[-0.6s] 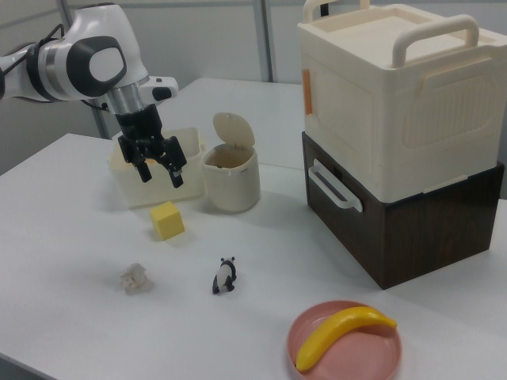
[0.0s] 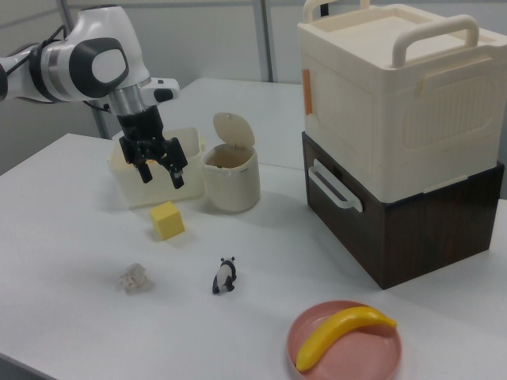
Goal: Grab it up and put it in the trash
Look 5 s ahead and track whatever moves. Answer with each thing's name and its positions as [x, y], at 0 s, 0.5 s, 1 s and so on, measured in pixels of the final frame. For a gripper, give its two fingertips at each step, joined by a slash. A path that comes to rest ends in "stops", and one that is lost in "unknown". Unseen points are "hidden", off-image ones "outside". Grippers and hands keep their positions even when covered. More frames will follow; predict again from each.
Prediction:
crumpled white paper ball: [134, 278] [134, 278] [134, 278] [134, 278] [135, 277] [146, 265] [166, 242] [166, 242] [166, 242] [167, 235] [183, 203]
gripper: [179, 186]/[151, 181] [181, 184]/[152, 179] [179, 196]/[150, 192] [156, 244]/[124, 242] [146, 279]/[115, 278] [139, 272]/[132, 272] [153, 190]/[150, 190] [174, 209]/[143, 211] [176, 236]/[144, 240] [171, 244]/[158, 246] [162, 218]/[157, 219]

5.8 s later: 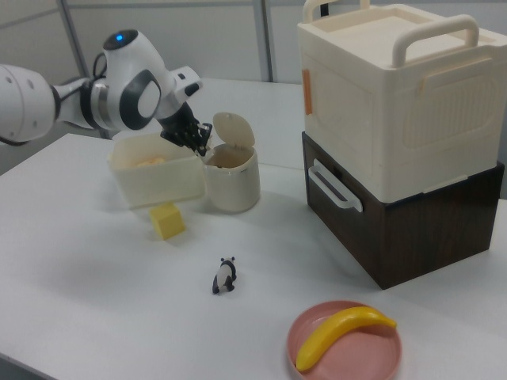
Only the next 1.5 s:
gripper: [204, 153]/[201, 154] [222, 151]/[202, 148] [222, 156]/[194, 150] [187, 168]/[159, 163]

